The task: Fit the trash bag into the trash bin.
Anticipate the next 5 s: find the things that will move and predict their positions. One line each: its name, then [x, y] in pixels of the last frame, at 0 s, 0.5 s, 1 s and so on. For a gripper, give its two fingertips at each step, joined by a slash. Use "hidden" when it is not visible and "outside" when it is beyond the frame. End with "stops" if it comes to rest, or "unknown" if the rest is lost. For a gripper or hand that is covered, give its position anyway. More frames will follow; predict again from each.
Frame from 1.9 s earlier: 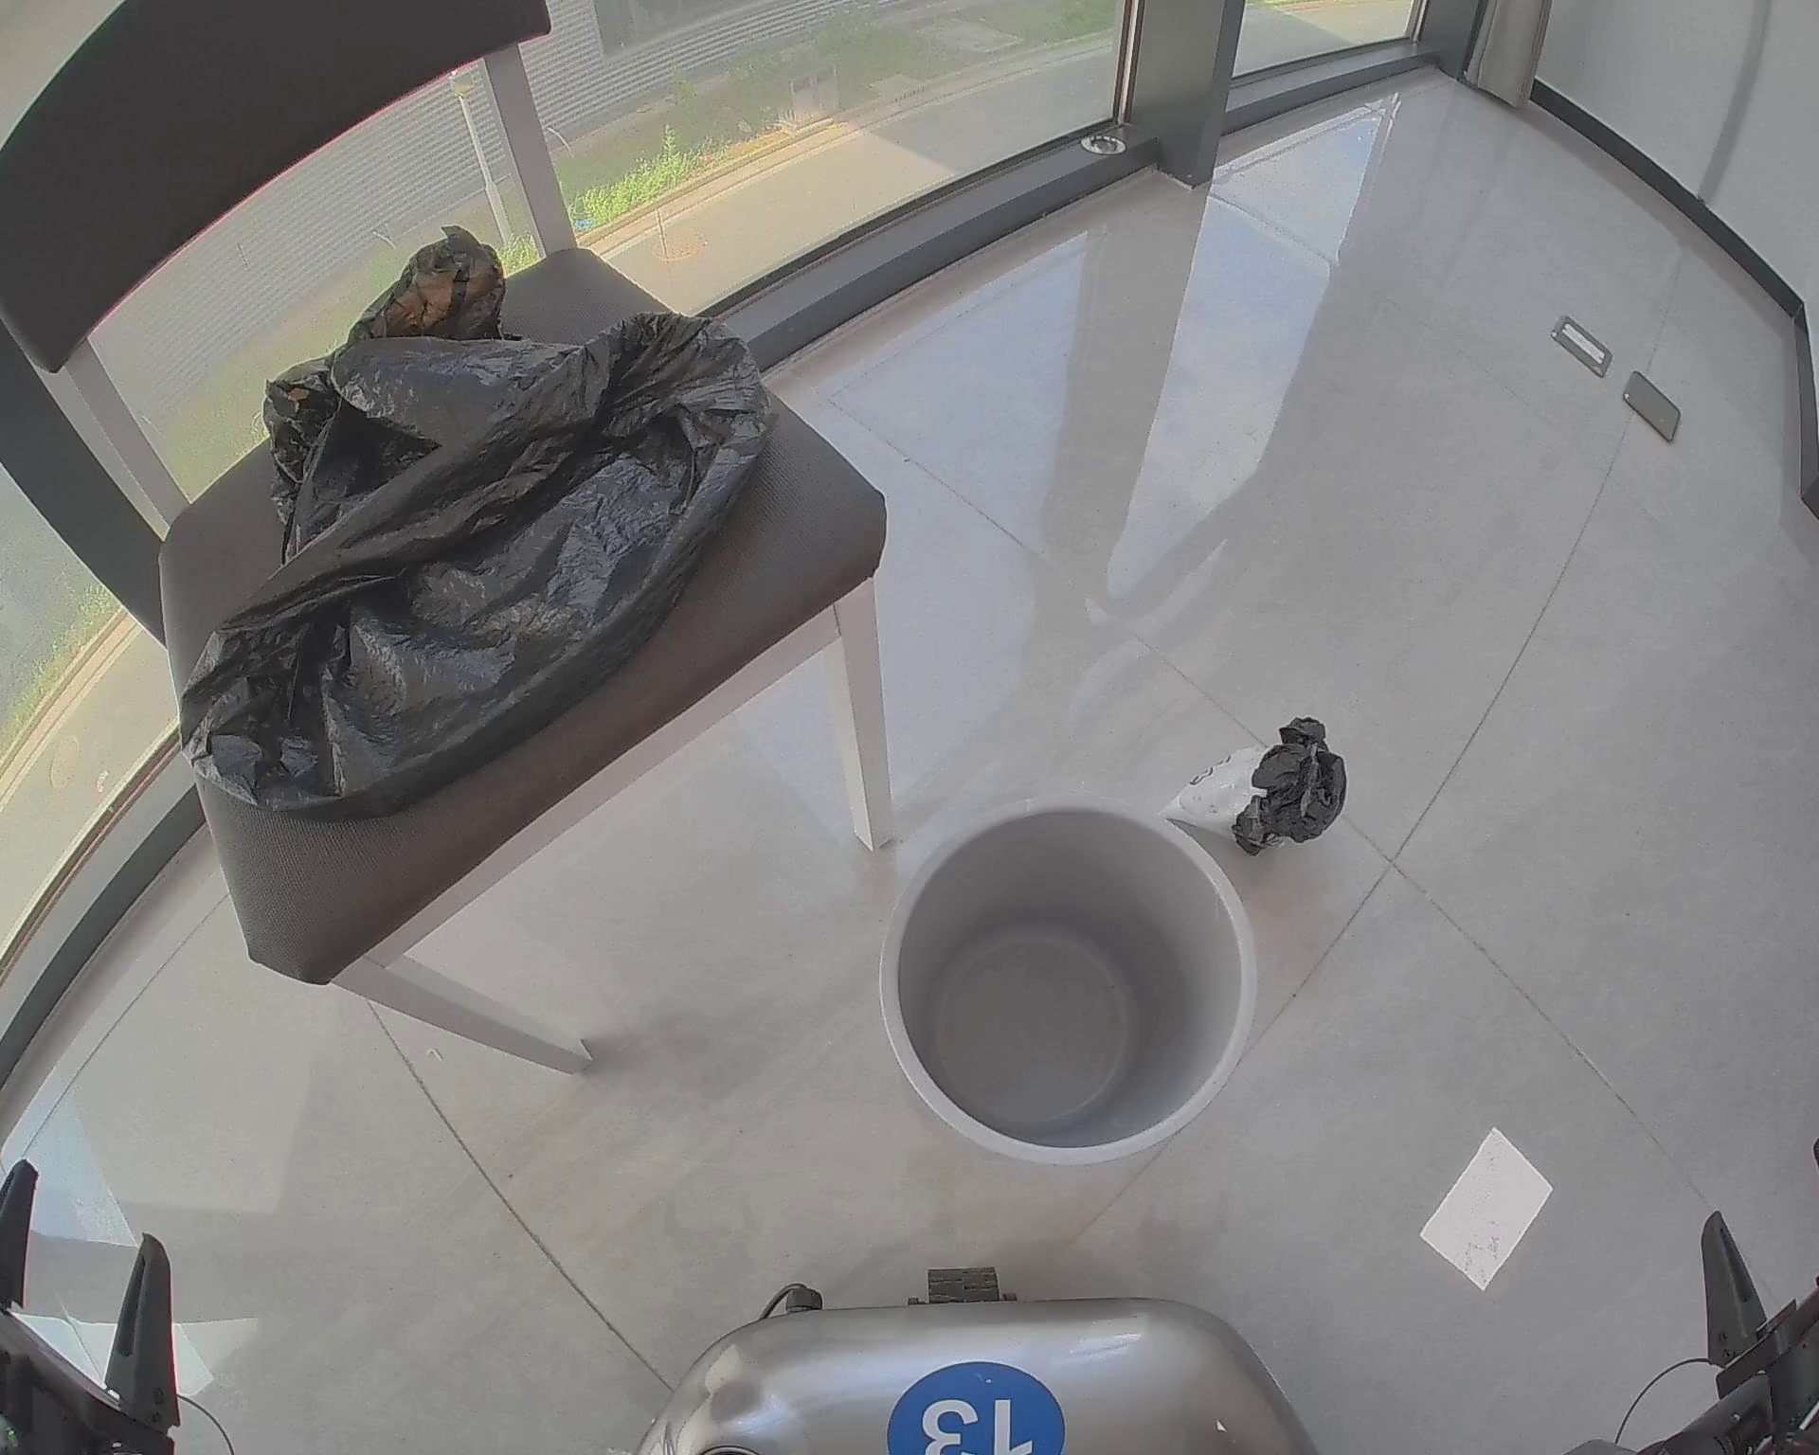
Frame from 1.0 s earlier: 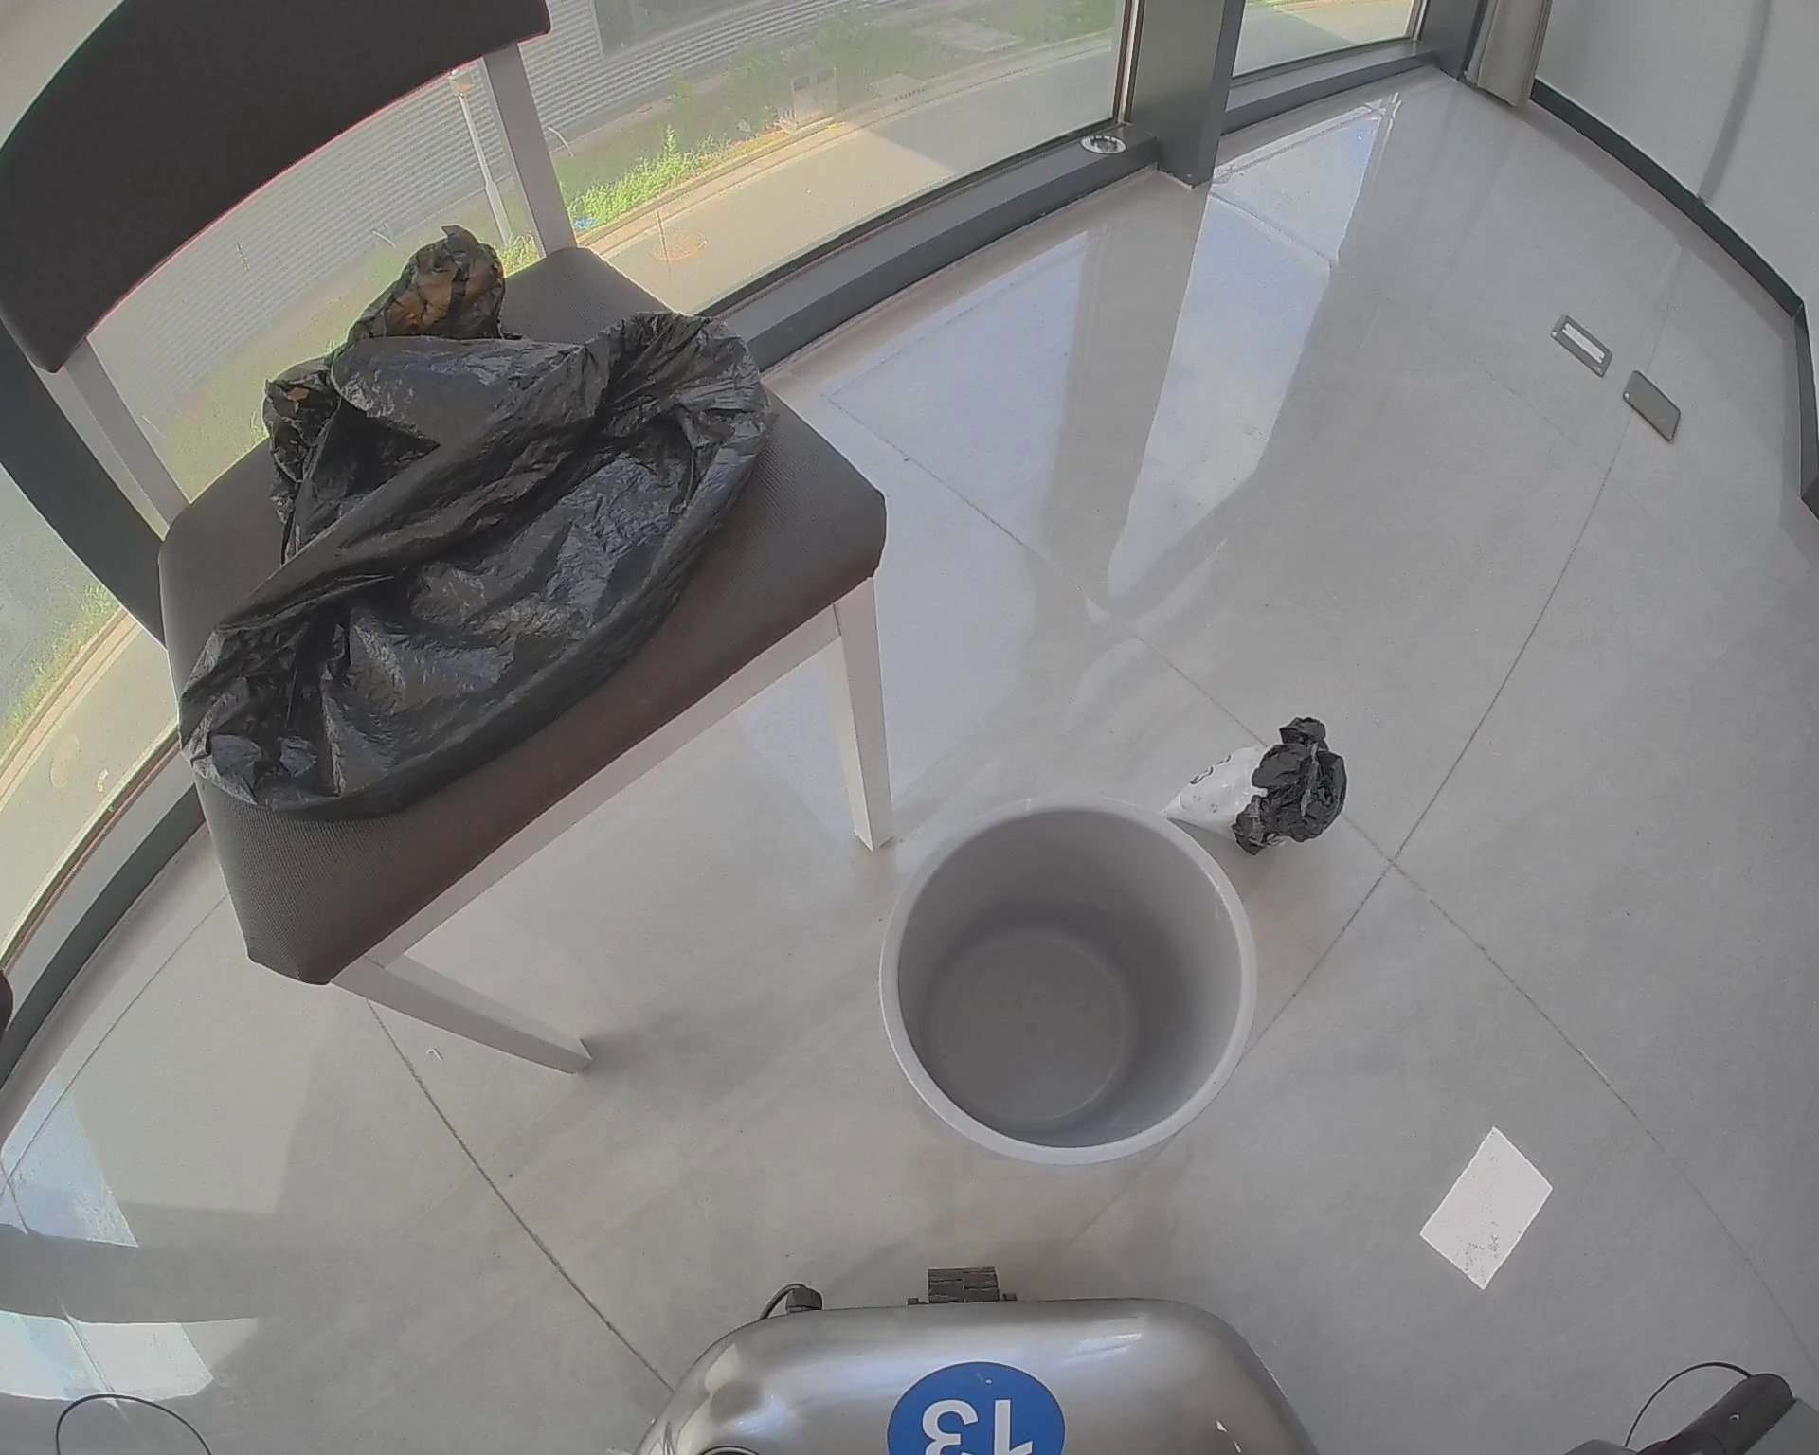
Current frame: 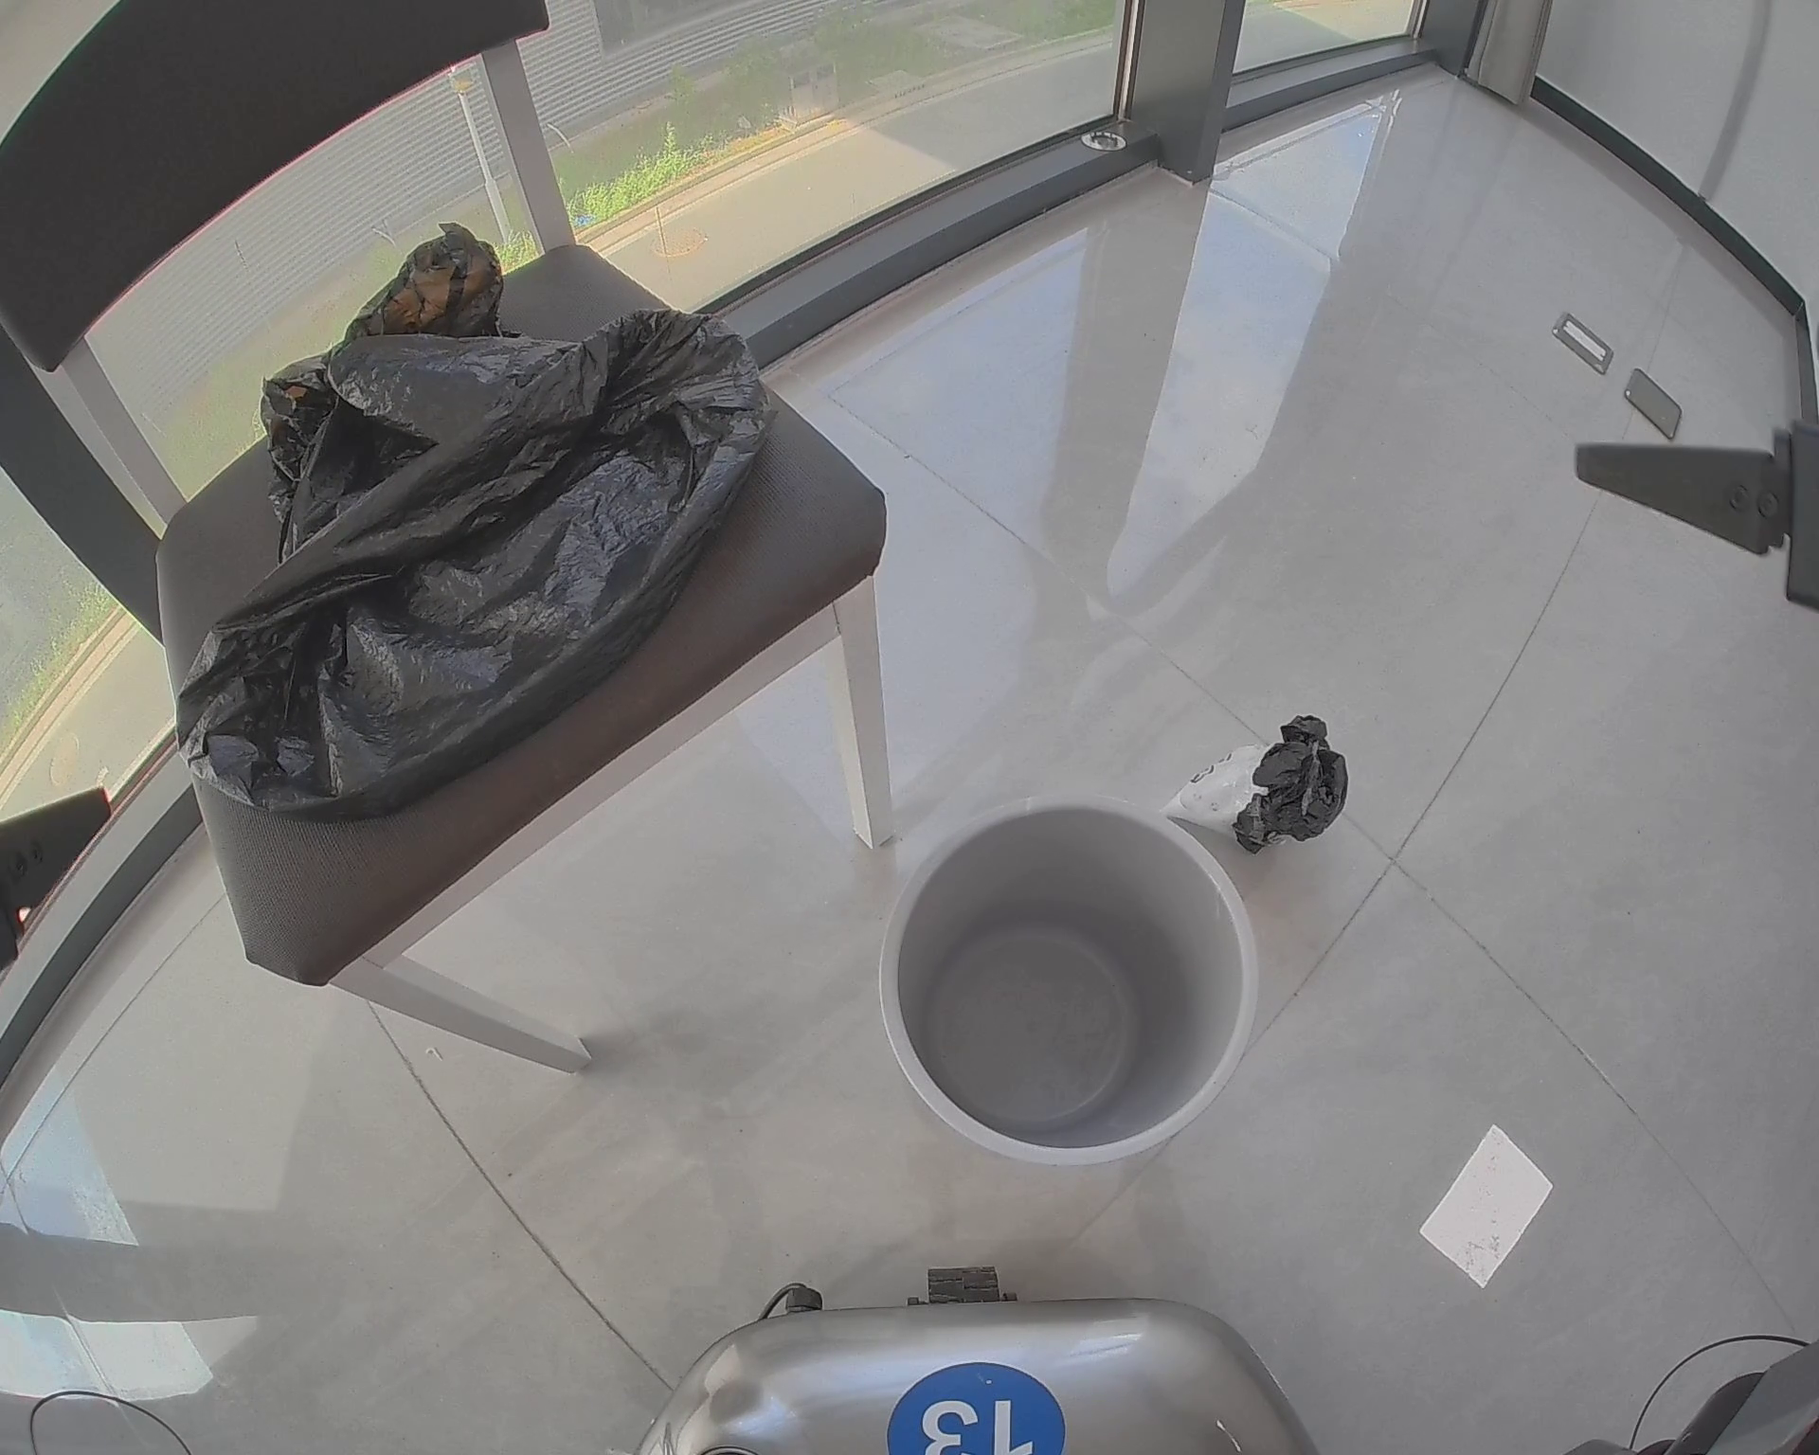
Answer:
black trash bag: [469, 540] [469, 540] [469, 540] [469, 540] [469, 540] [469, 540] [470, 539] [477, 535] [484, 537] [487, 566] [492, 594]
robot's left gripper: outside/[104, 806] [55, 774]/[177, 728] [82, 779]/[215, 752] [94, 791]/[227, 764] [93, 790]/[226, 765] [124, 764]/[261, 737] [166, 757]/[305, 733] [239, 737]/[276, 731] [268, 730]/[276, 729] [265, 736]/[273, 735] [270, 775]/[278, 775]
robot's right gripper: [1581, 454]/[1657, 466] [1437, 393]/[1528, 406] [1442, 354]/[1532, 373] [1444, 370]/[1533, 382] [1450, 366]/[1537, 379] [1453, 349]/[1540, 361] [1452, 351]/[1539, 361] [1453, 362]/[1540, 368] [1347, 384]/[1446, 375] [1018, 313]/[1169, 306] [774, 566]/[931, 528]

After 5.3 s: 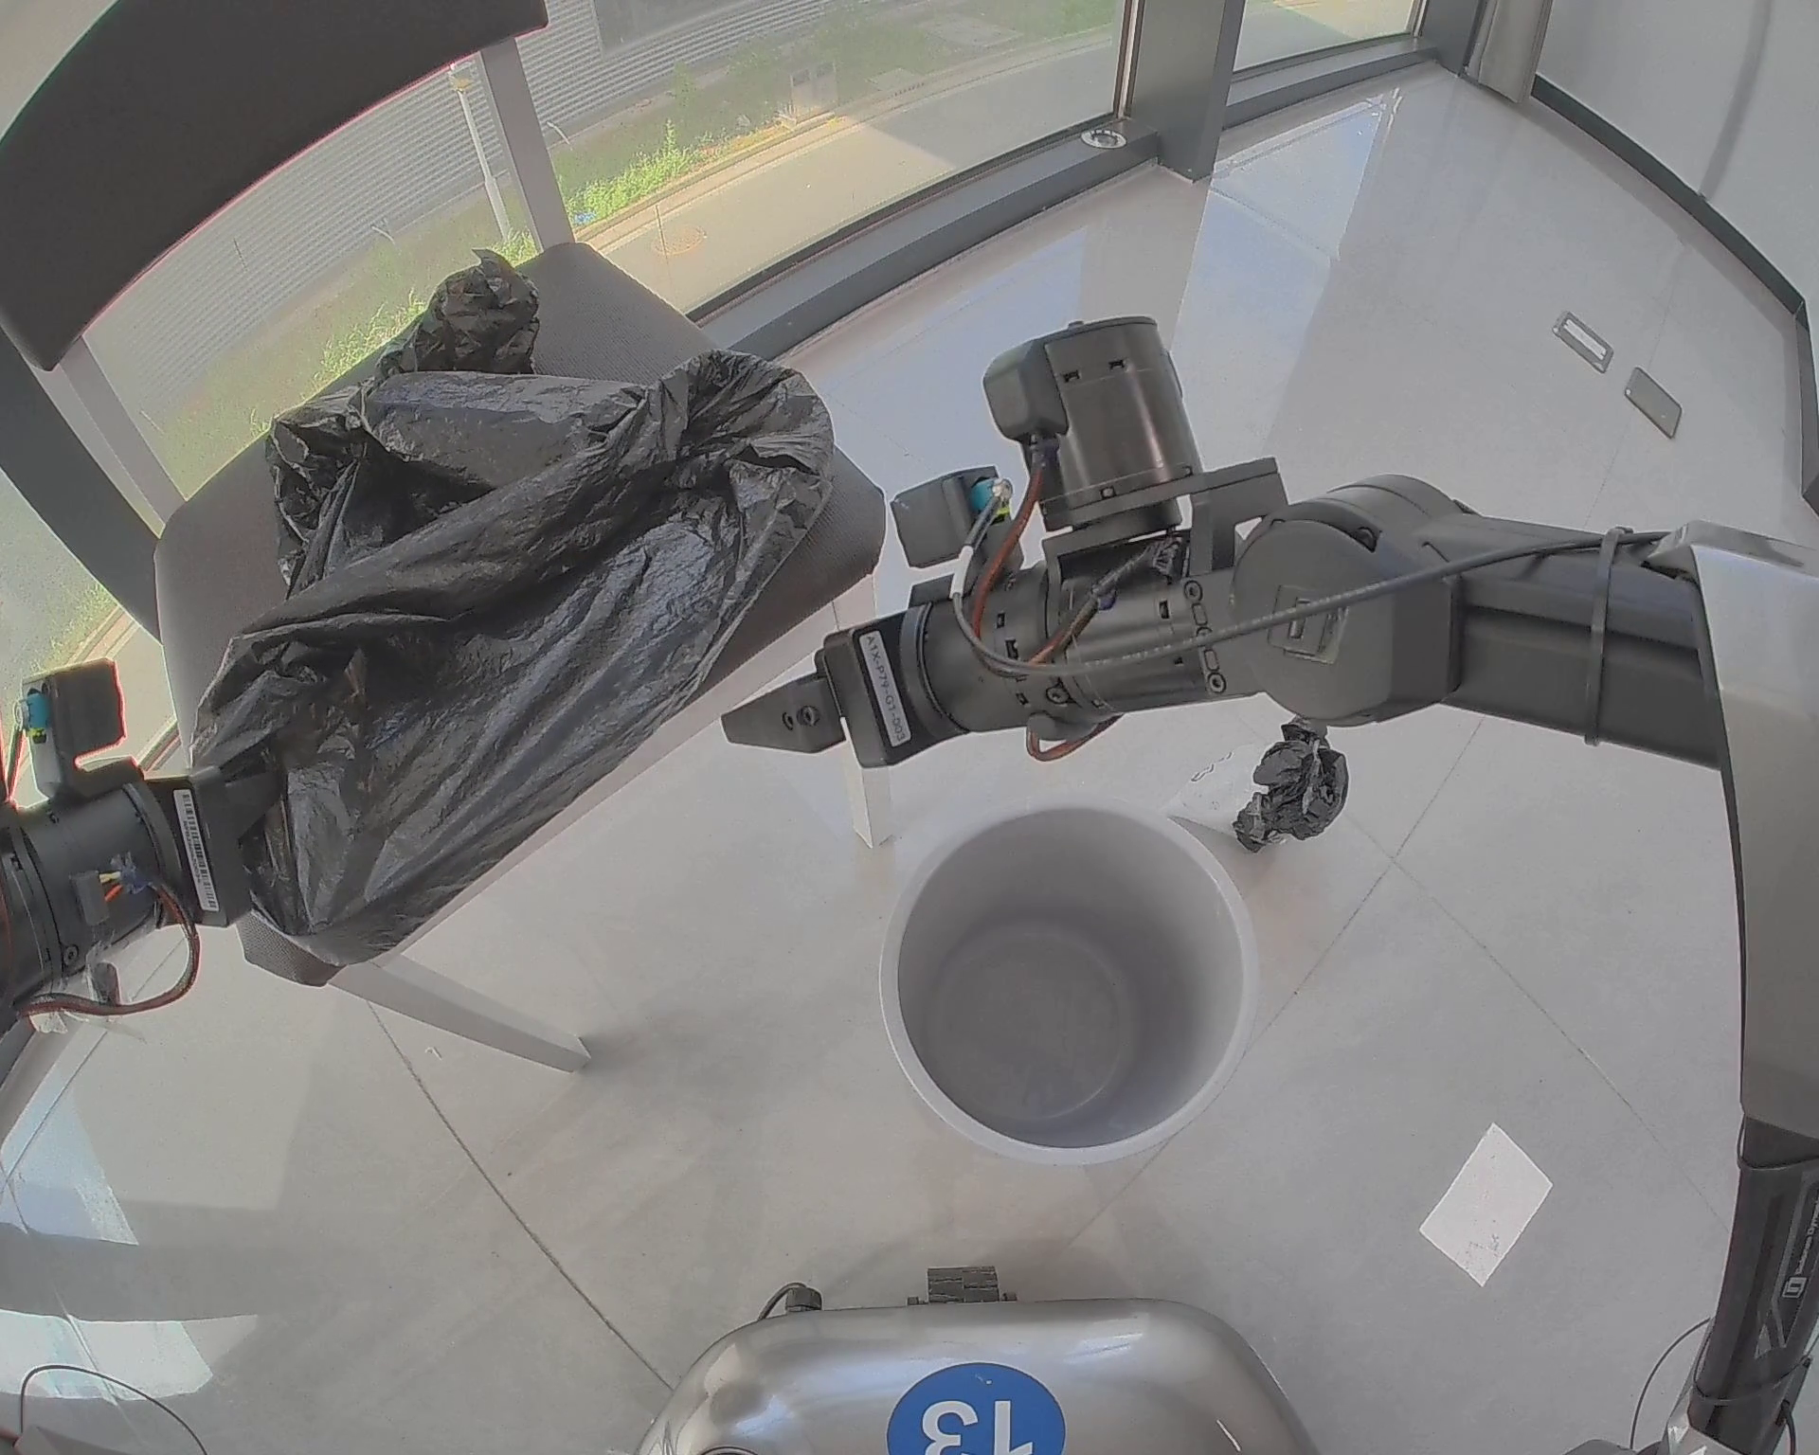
black trash bag: [497, 611] [504, 619] [512, 628] [537, 639] [602, 642] [804, 633] [1127, 790] [1224, 1079] [1186, 1087] [1128, 1032] [1069, 978]
robot's left gripper: [271, 786]/[278, 786] [269, 804]/[276, 804] [286, 785]/[293, 785] [283, 744]/[290, 744] [291, 701]/[299, 701] [460, 677]/[469, 679] [769, 822]/[781, 829] [946, 1050]/[958, 1056] [924, 1105]/[935, 1111] [857, 995]/[867, 997] [809, 921]/[817, 922]
robot's right gripper: [732, 725]/[882, 671] [811, 600]/[974, 559] [716, 539]/[888, 496] [803, 627]/[817, 622] [893, 696]/[904, 692] [1174, 398]/[1185, 396] [1563, 669]/[1568, 661] [1558, 1006]/[1562, 994] [1398, 1076]/[1404, 1064] [1289, 1057]/[1296, 1049] [1315, 958]/[1322, 953]

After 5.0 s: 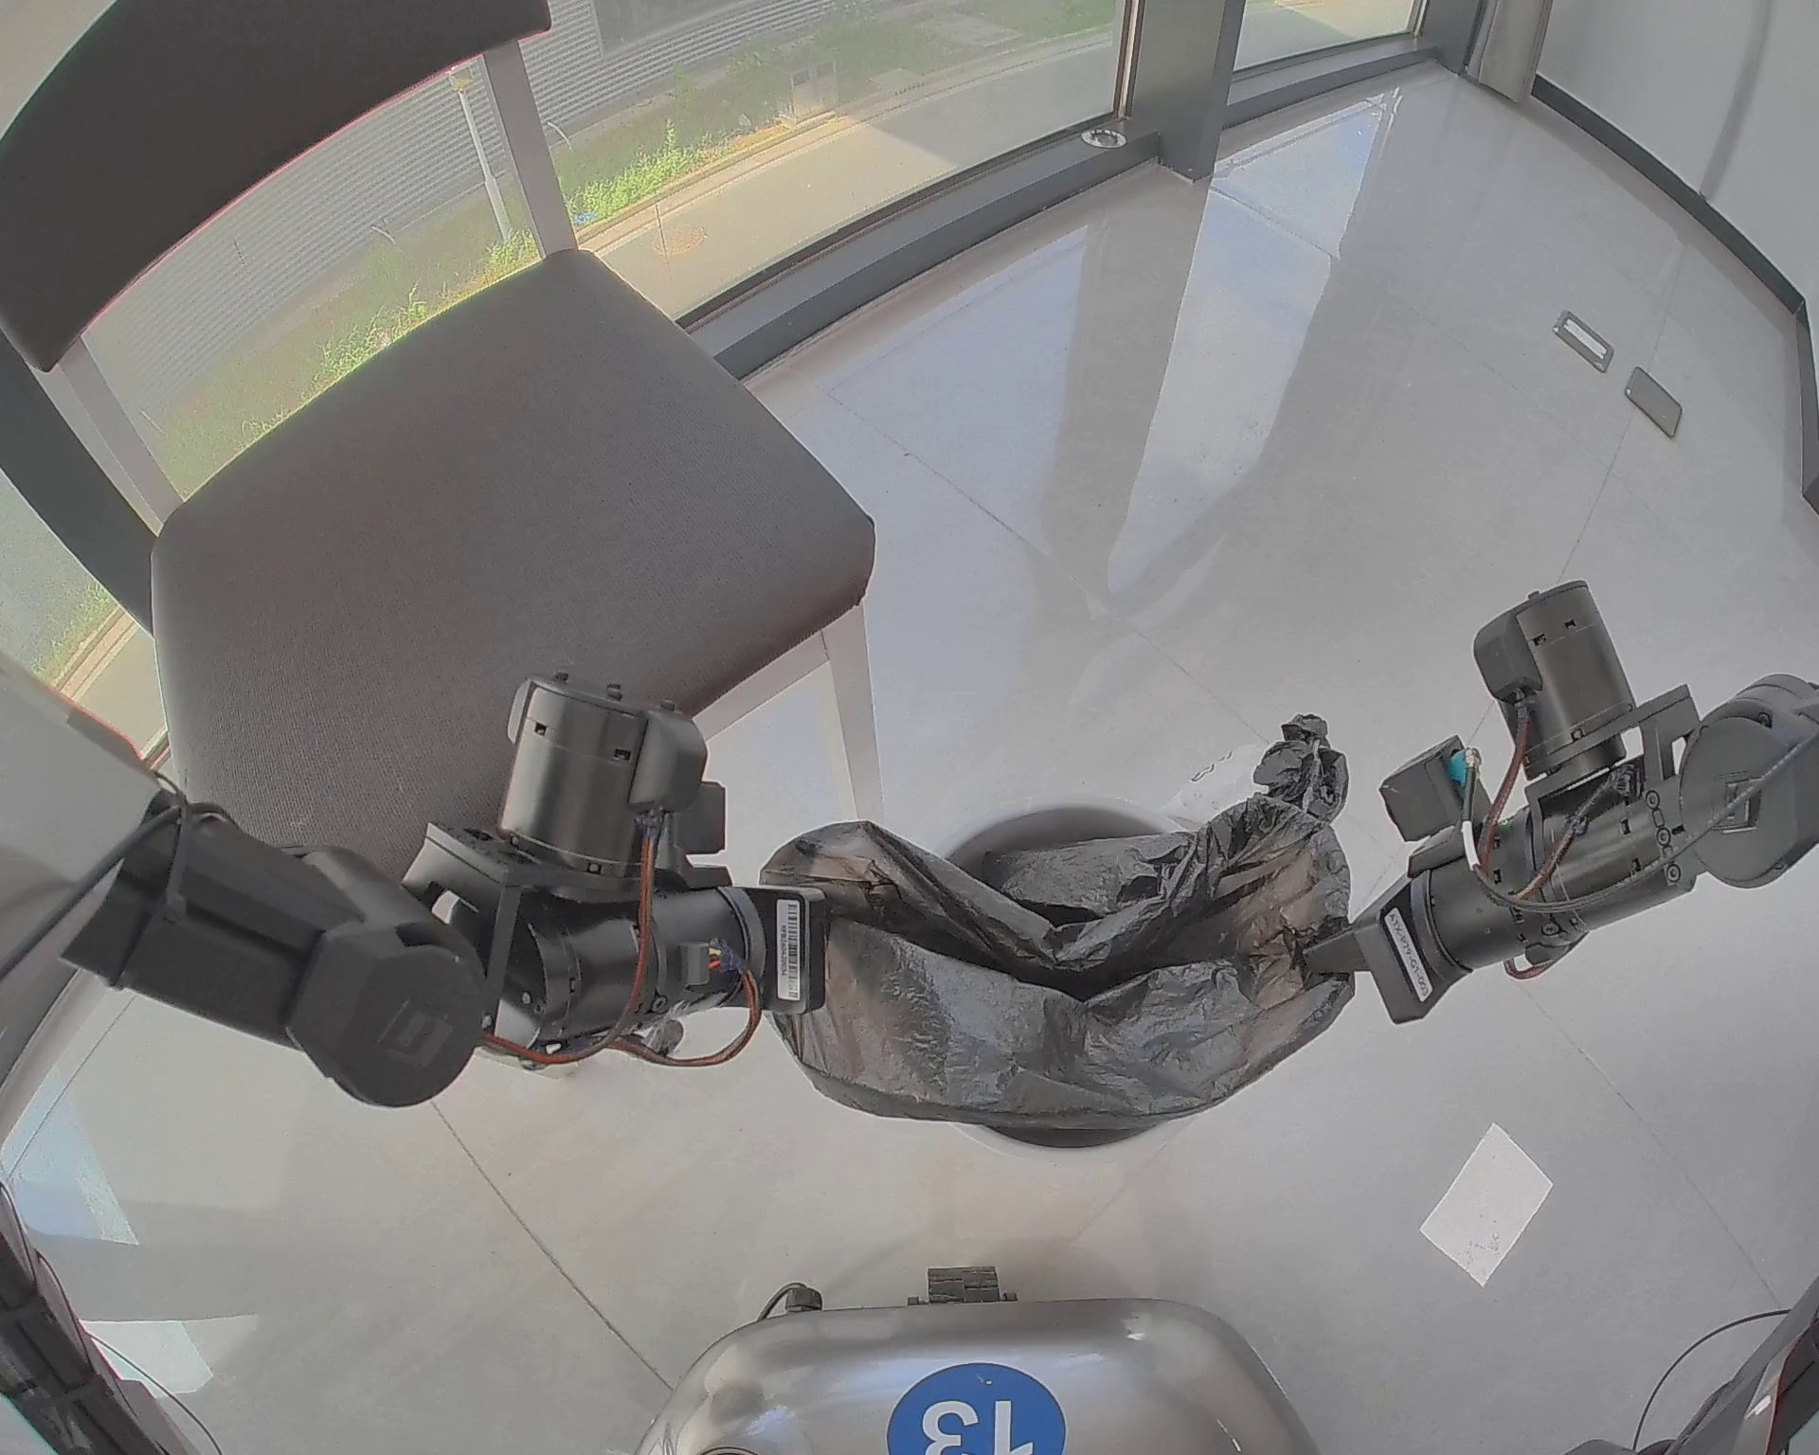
black trash bag: [1069, 978] [1060, 918] [1046, 892] [1058, 922] [1070, 952] stops
robot's left gripper: [809, 921]/[817, 922] [813, 861]/[821, 862] [787, 833]/[795, 833] [823, 838]/[830, 838] [859, 990]/[867, 991] [871, 946]/[879, 946] [803, 936]/[937, 944] [765, 917]/[918, 925] [742, 904]/[897, 910] [738, 890]/[894, 897] [724, 874]/[880, 879]
robot's right gripper: [1315, 958]/[1322, 953] [1323, 882]/[1329, 878] [1325, 842]/[1331, 838] [1308, 858]/[1314, 854] [1296, 895]/[1302, 890] [1306, 919]/[1312, 913] [1307, 910]/[1313, 905] [1255, 930]/[1262, 923] [1205, 1025]/[1239, 979] [1169, 1097]/[1239, 951] [1110, 938]/[1186, 811]

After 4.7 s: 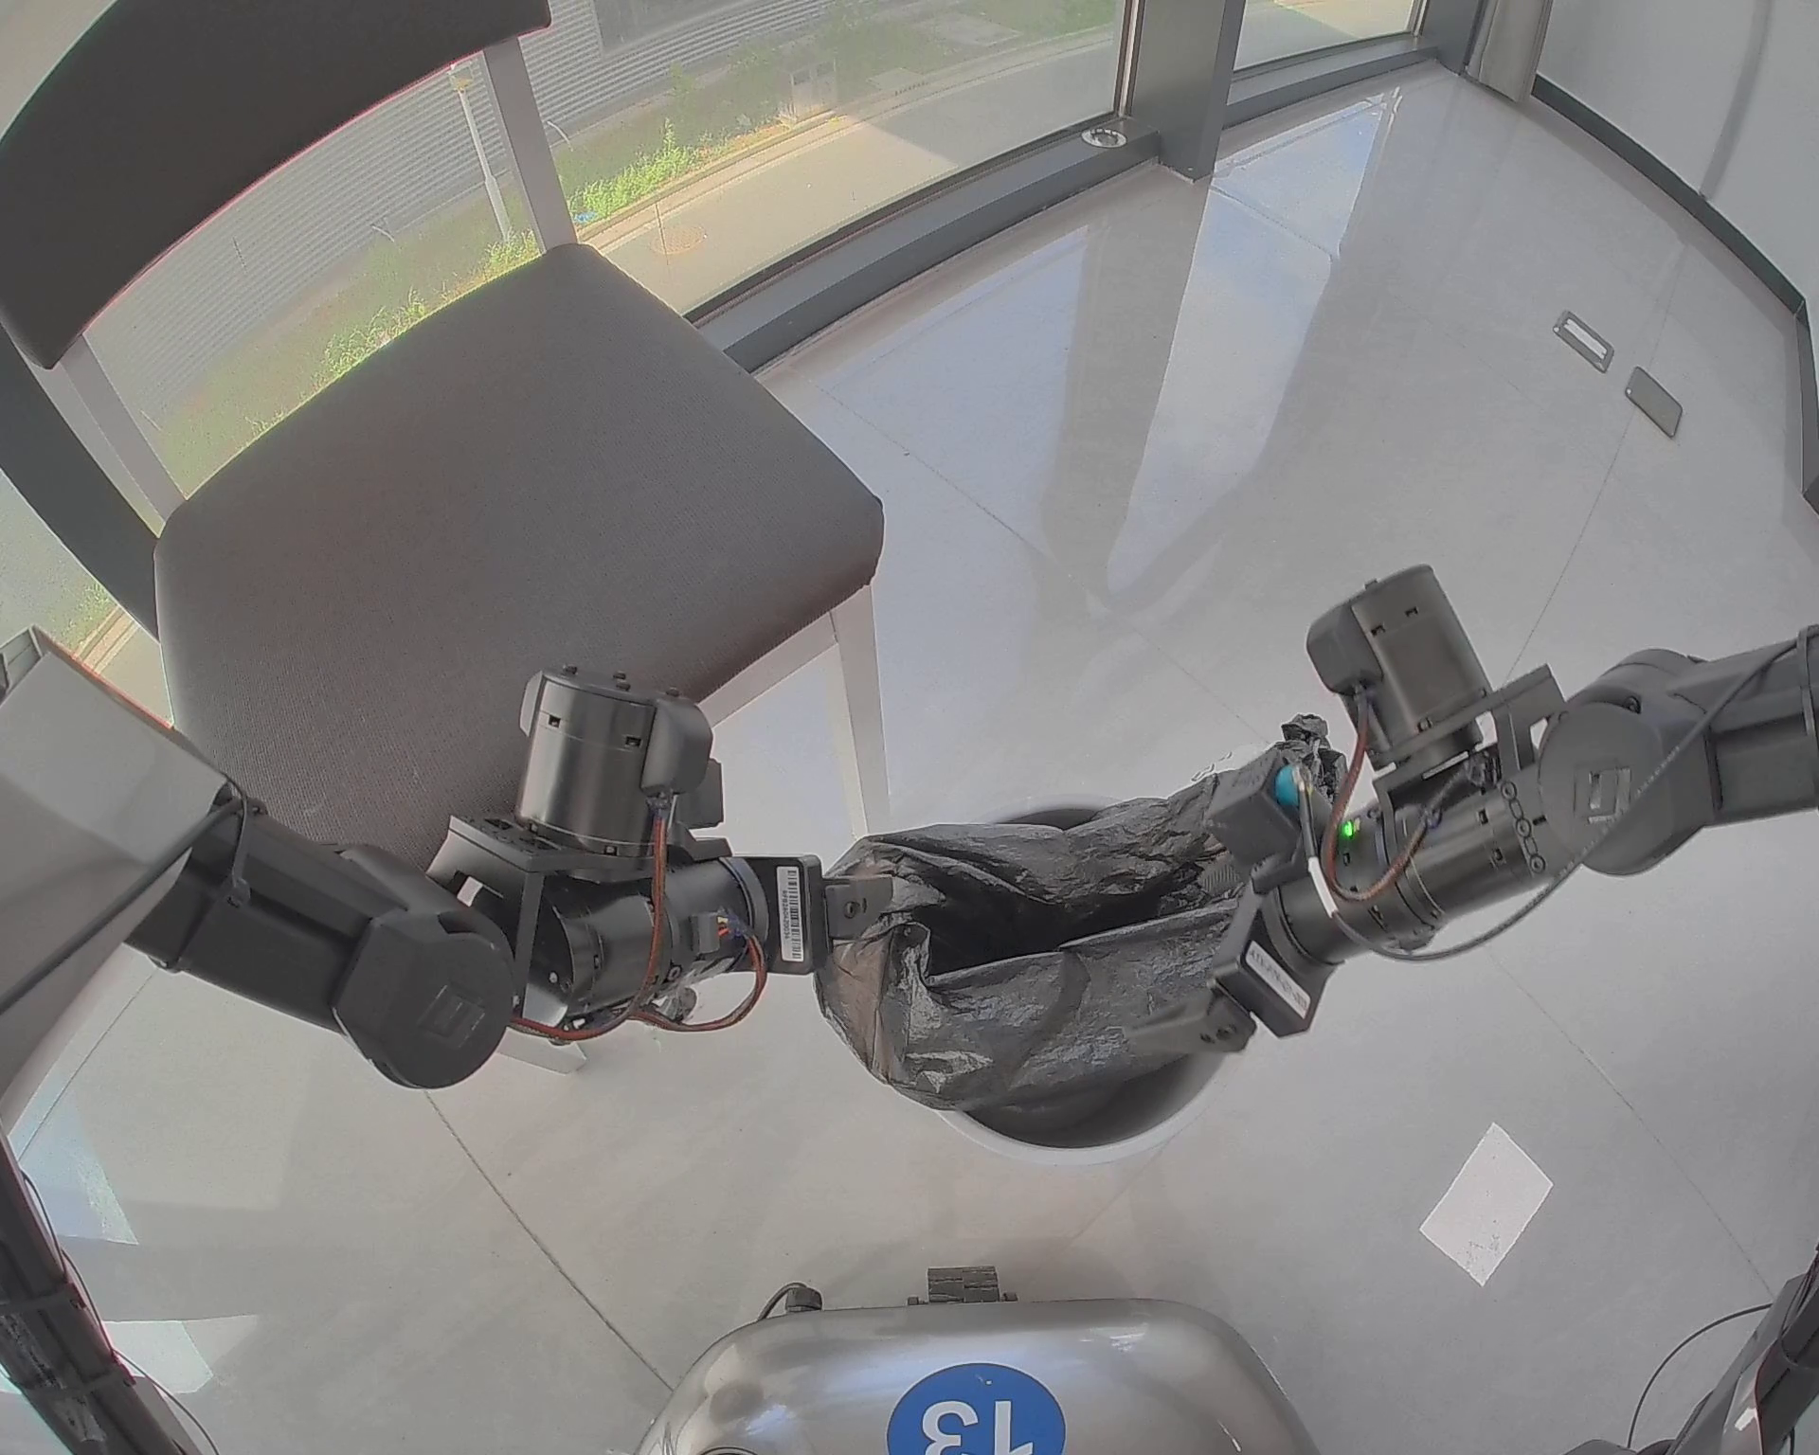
robot's left gripper: [733, 883]/[890, 889] [721, 871]/[876, 875] [701, 864]/[856, 866] [693, 850]/[849, 850] [692, 848]/[848, 848] [686, 848]/[843, 848] [673, 851]/[831, 851] [665, 865]/[825, 867] [678, 863]/[840, 866] [696, 843]/[856, 844] [690, 844]/[848, 845]
robot's right gripper: [1136, 1029]/[1210, 887] [1108, 916]/[1186, 798] [1094, 827]/[1175, 719] [1082, 851]/[1161, 743] [1092, 842]/[1143, 774] [1116, 754]/[1120, 749] [1097, 701]/[1105, 693] [1072, 822]/[1156, 717] [1156, 965]/[1228, 839] [1138, 974]/[1207, 848] [1106, 976]/[1174, 859]

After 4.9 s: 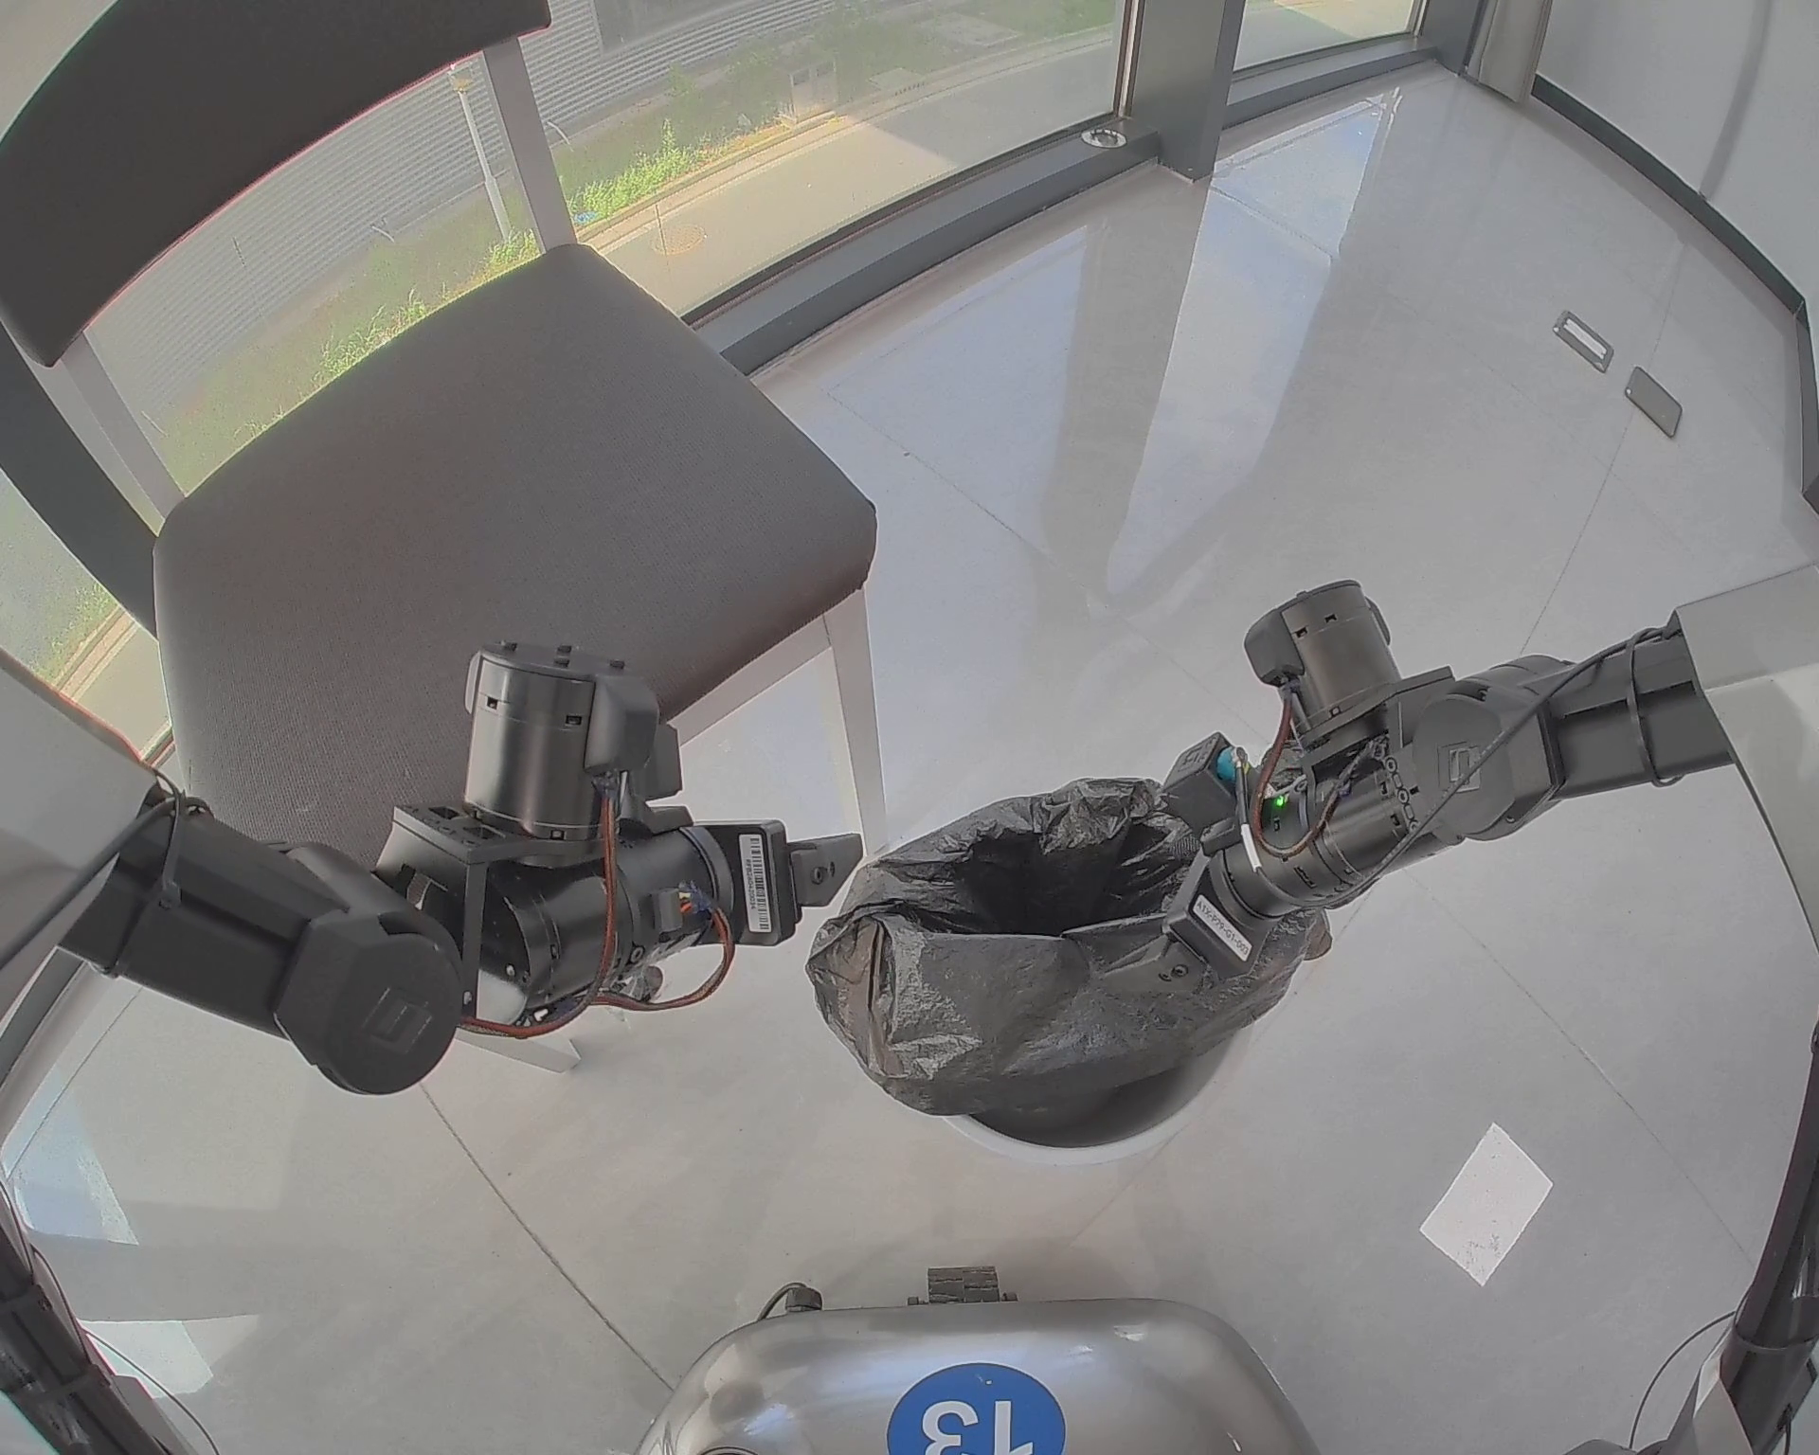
robot's right gripper: [1108, 970]/[1175, 853] [1104, 988]/[1170, 874] [1110, 1003]/[1176, 886] [1141, 955]/[1147, 944] [1163, 986]/[1166, 981] [1191, 1042]/[1194, 1036] [1189, 1073]/[1191, 1066] [1138, 999]/[1199, 872] [1089, 1067]/[1148, 930] [1085, 1049]/[1091, 1034] [1110, 1128]/[1113, 1123]

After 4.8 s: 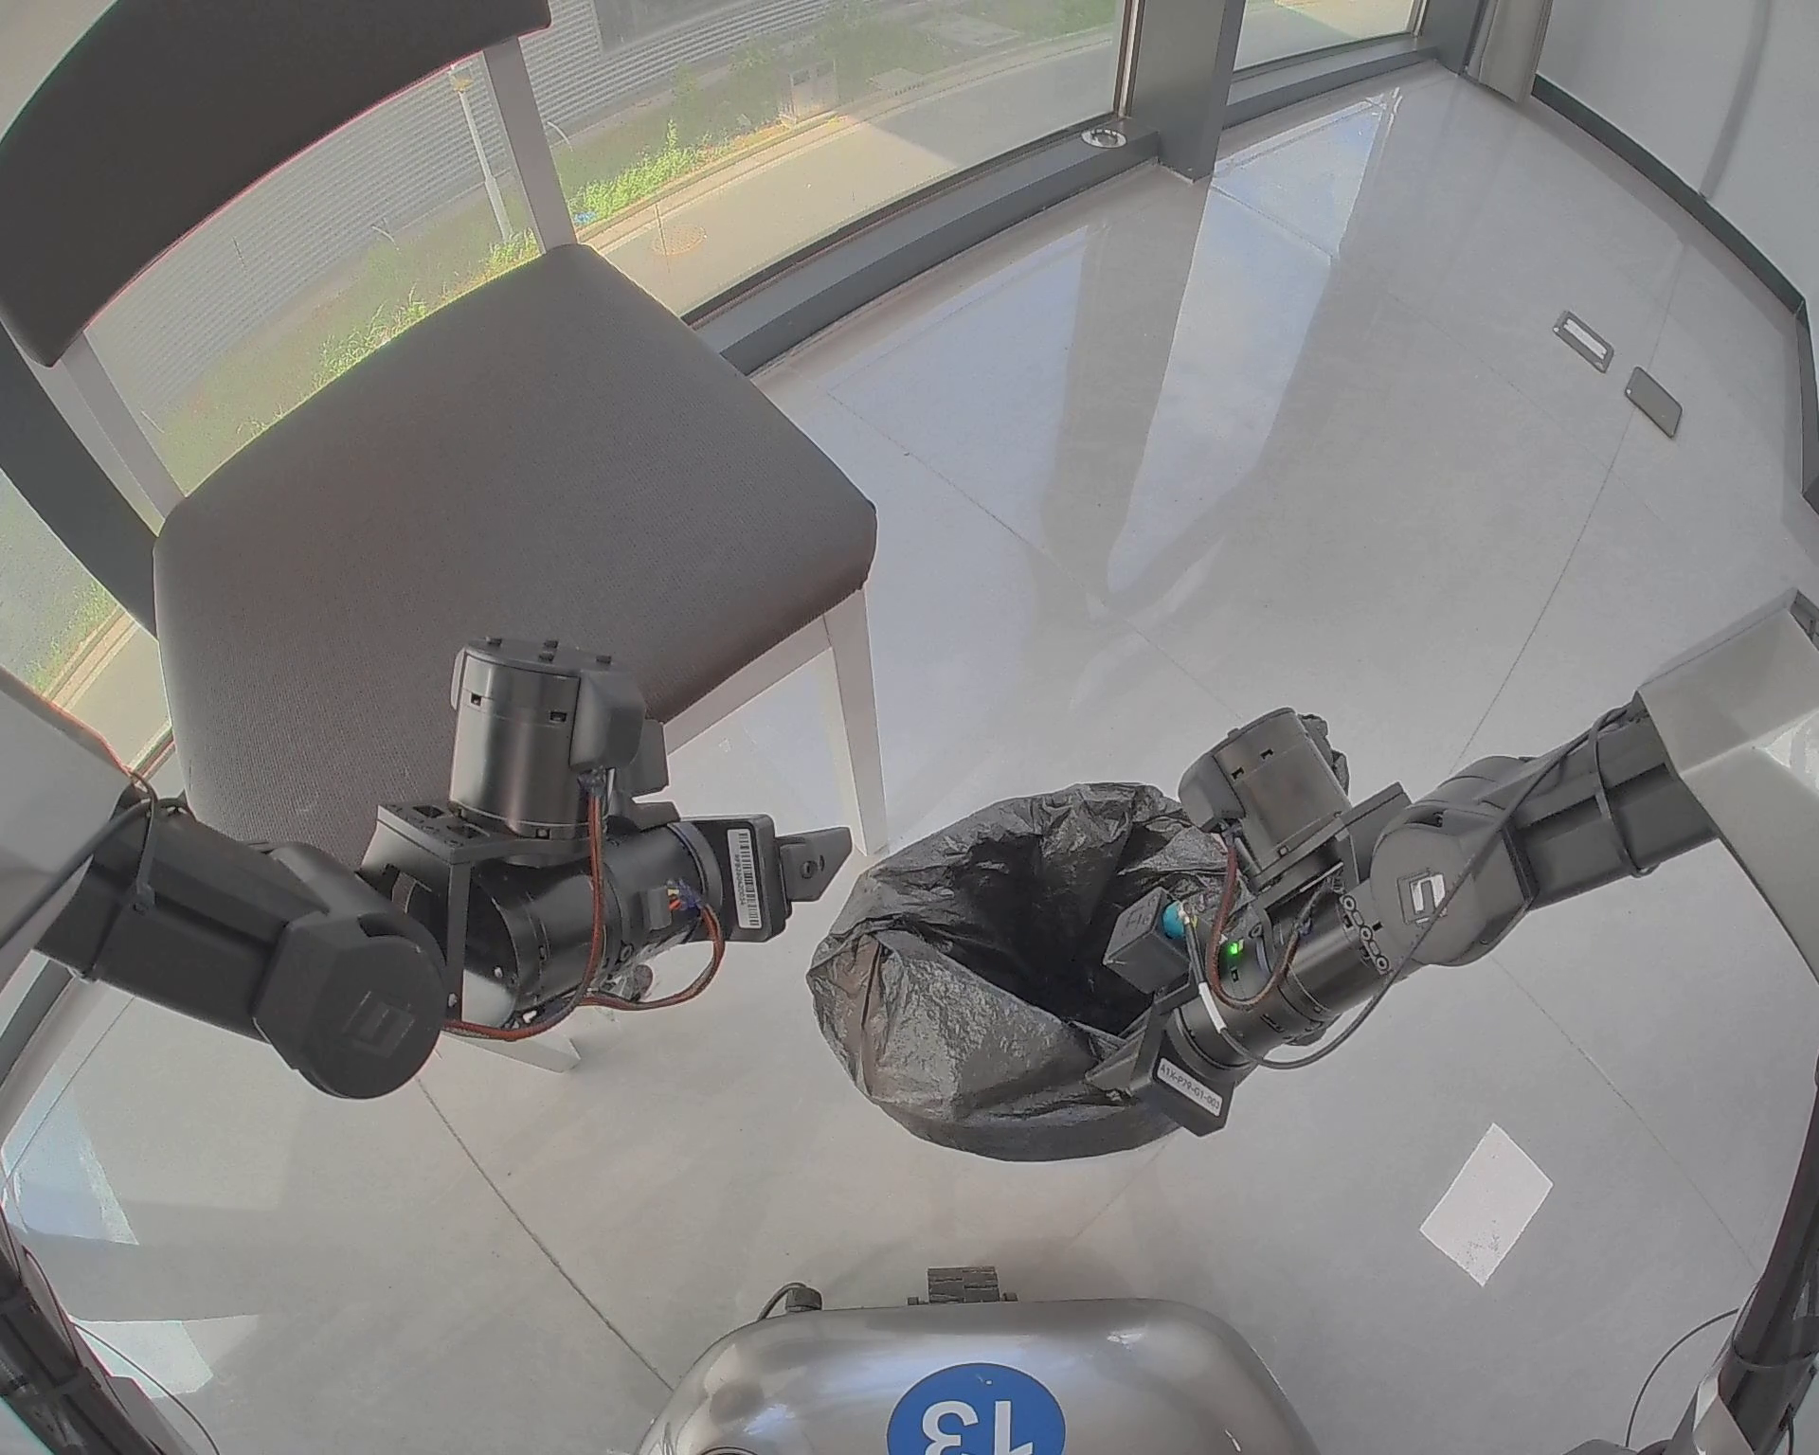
dark chair with white legs: [441, 509] [441, 509] [441, 509] [441, 509] [441, 509] [441, 509] [441, 509] [441, 509] [435, 504] [409, 483] [382, 461]
crumpled black and white plastic: [1270, 787] [1270, 787] [1270, 787] [1270, 787] [1270, 787] [1270, 787] [1266, 784] [1262, 781] [1263, 774] [1281, 748] [1299, 722]
robot's left gripper: [685, 843]/[847, 841] [690, 842]/[852, 841] [689, 841]/[851, 840] [685, 844]/[848, 853] [683, 844]/[846, 855] [683, 822]/[845, 832] [683, 815]/[845, 824] [678, 806]/[840, 812] [676, 805]/[838, 811] [675, 799]/[839, 808] [754, 738]/[950, 756]
robot's right gripper: [1096, 1076]/[1098, 1071] [1128, 1155]/[1130, 1149] [1139, 1104]/[1196, 967] [1263, 841]/[1344, 748] [1235, 738]/[1317, 663] [1269, 738]/[1348, 672] [1263, 799]/[1341, 735] [1295, 793]/[1305, 786] [1315, 737]/[1319, 734] [1376, 565]/[1381, 560] [1441, 615]/[1446, 609]

